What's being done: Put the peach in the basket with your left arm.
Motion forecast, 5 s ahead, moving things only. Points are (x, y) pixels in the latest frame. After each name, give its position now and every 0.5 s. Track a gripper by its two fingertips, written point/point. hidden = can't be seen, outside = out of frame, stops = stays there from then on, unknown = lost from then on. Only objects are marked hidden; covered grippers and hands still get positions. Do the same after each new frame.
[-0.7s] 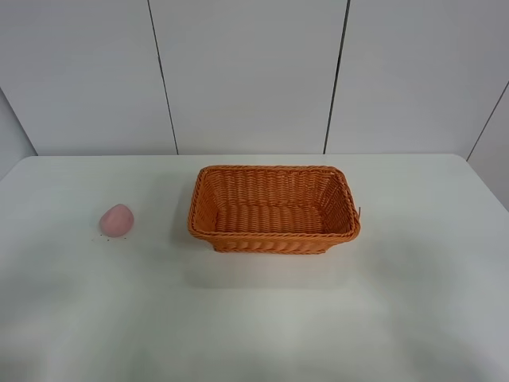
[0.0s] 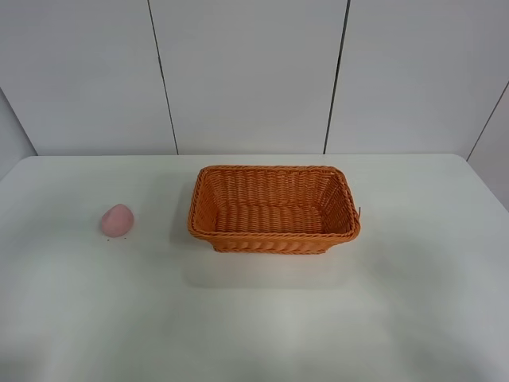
pink peach: (117, 220) (117, 220) (112, 209) (103, 189) (94, 168) (134, 178) (190, 199) (245, 219) (259, 223) stops
black gripper: outside (61, 174)/(102, 176) (65, 171)/(101, 174) (72, 165)/(100, 170) (79, 159)/(99, 166) (121, 170)/(143, 179) (175, 186)/(201, 197) (228, 202)/(260, 215) (232, 165)/(268, 176) (166, 137)/(203, 141) (114, 134)/(151, 135)

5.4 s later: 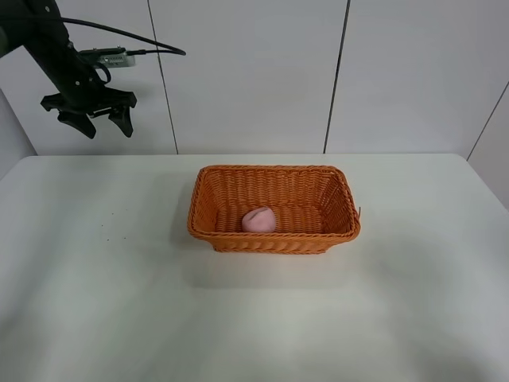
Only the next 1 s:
black gripper: (91, 138)/(129, 137) (57, 146)/(102, 144) outside

